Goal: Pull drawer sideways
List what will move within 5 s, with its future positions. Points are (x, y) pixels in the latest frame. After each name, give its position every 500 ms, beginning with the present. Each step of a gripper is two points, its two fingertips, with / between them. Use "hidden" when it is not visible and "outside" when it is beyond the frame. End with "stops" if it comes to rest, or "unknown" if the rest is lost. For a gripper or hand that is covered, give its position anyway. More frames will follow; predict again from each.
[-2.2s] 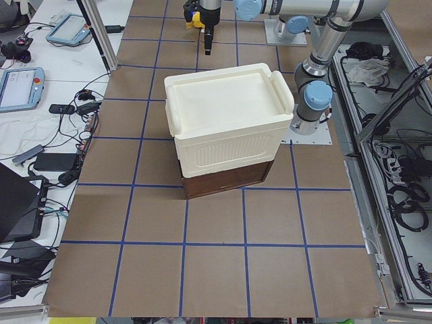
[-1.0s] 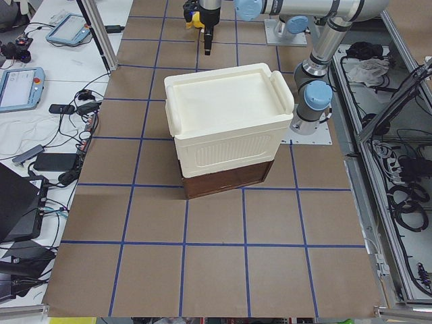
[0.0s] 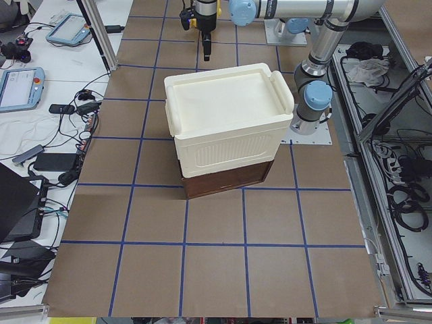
black two-finger gripper: (207, 61)/(207, 56) (204, 73)/(203, 69) (202, 86)/(200, 81) (199, 98)/(197, 93) (199, 102)/(197, 97) (200, 105)/(197, 100) (200, 108)/(198, 103) (200, 111)/(198, 106) stops

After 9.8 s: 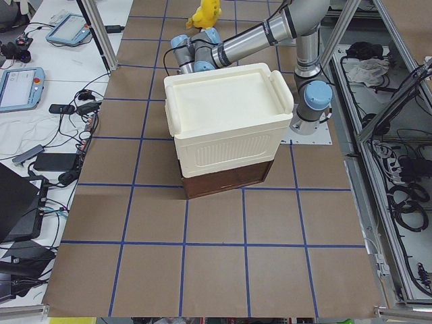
black two-finger gripper: (198, 111)/(198, 109) (198, 108)/(197, 106) (197, 106)/(196, 104) (197, 104)/(196, 102) (197, 102)/(196, 100) (196, 101)/(196, 99) (196, 100)/(195, 97) (196, 99)/(195, 96) (196, 98)/(195, 95) (196, 97)/(195, 93) (196, 94)/(195, 89)

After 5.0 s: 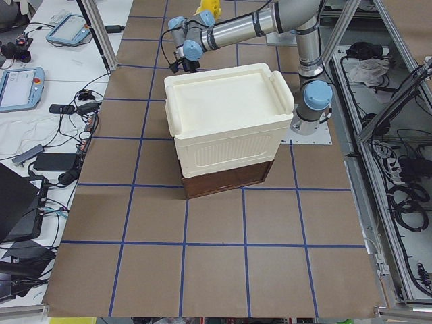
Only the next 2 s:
black two-finger gripper: (196, 96)/(195, 91) (197, 76)/(197, 71) (199, 65)/(198, 60) (200, 58)/(200, 53) (201, 51)/(201, 47)

